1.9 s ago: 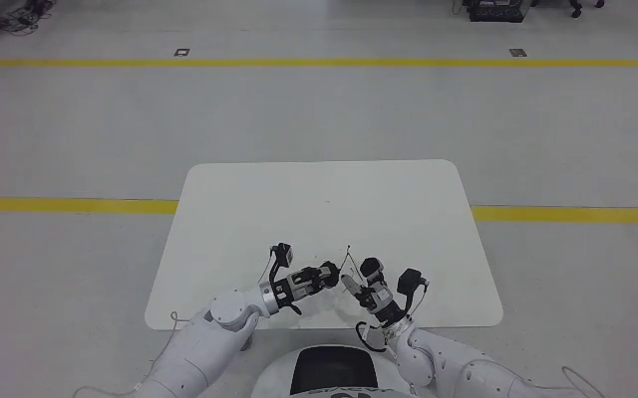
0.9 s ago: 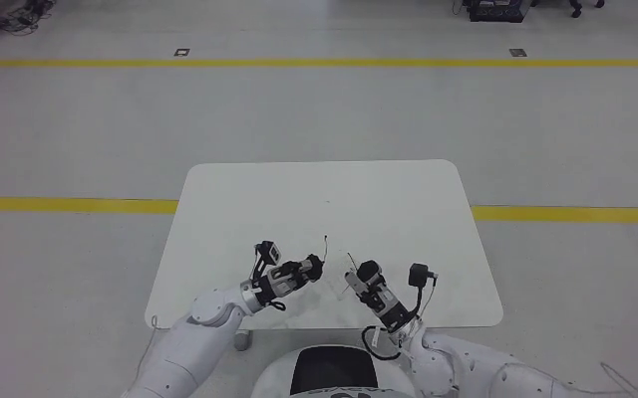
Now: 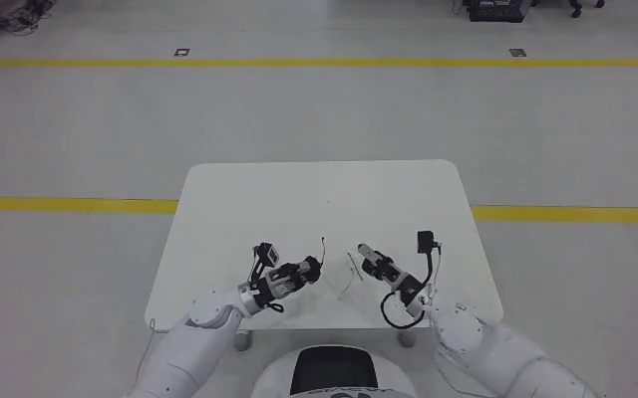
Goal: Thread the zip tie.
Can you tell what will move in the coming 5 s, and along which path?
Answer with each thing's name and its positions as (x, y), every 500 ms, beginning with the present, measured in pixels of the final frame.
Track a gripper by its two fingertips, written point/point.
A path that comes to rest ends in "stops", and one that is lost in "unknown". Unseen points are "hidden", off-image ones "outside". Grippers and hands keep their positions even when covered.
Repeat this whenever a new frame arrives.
black zip tie: (324, 252) (324, 251) (327, 254) (332, 256) (335, 257) (333, 253) stops
robot's left gripper: (319, 263)/(319, 263) (319, 263)/(319, 262) (321, 266)/(321, 265) (328, 264)/(328, 263) (333, 271)/(333, 271) (336, 267)/(335, 267) (334, 265)/(334, 264) stops
robot's right gripper: (360, 246)/(368, 259) (383, 243)/(372, 265) (392, 252)/(372, 275) (395, 253)/(364, 286) (387, 250)/(355, 287) (379, 256)/(343, 292) (375, 257)/(341, 294) (375, 256)/(340, 294) (384, 246)/(341, 282) (373, 245)/(335, 280) (348, 258)/(339, 268)

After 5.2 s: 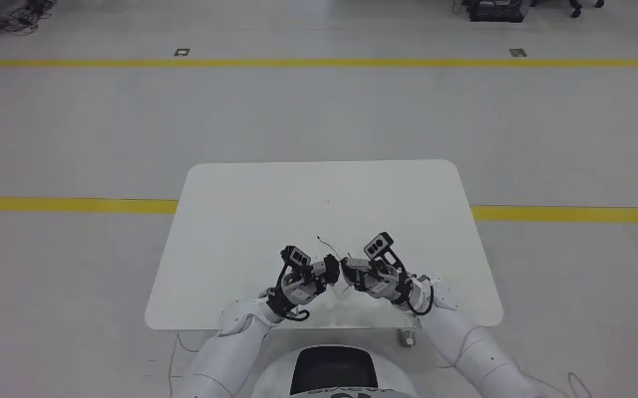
black zip tie: (332, 248) (330, 249) (330, 250) (337, 251) (343, 253) (342, 256) (341, 258) (342, 259) stops

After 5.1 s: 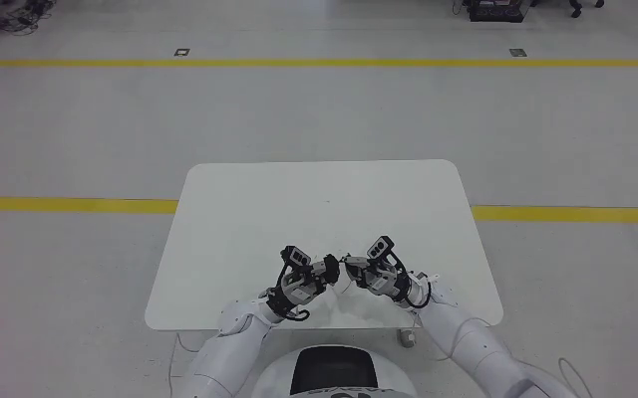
robot's right gripper: (344, 260)/(344, 261) (343, 260)/(343, 261) (343, 260)/(343, 261) (343, 260)/(343, 261) (343, 260)/(343, 261) (343, 260)/(343, 261) (343, 260)/(343, 261) (342, 261)/(342, 262) (344, 262)/(343, 262) (357, 253)/(357, 253) (385, 230)/(353, 261)

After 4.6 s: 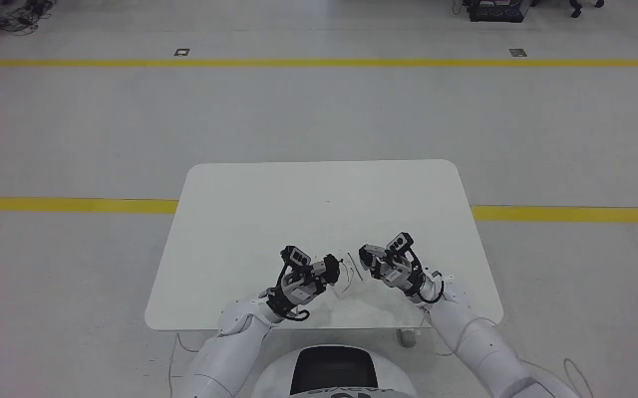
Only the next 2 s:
black zip tie: (347, 270) (343, 265) (333, 262) stops
robot's left gripper: (338, 262)/(337, 261) (328, 250)/(328, 250) (319, 252)/(318, 251) stops
robot's right gripper: (362, 247)/(360, 250) (396, 231)/(358, 262) (419, 236)/(373, 261) stops

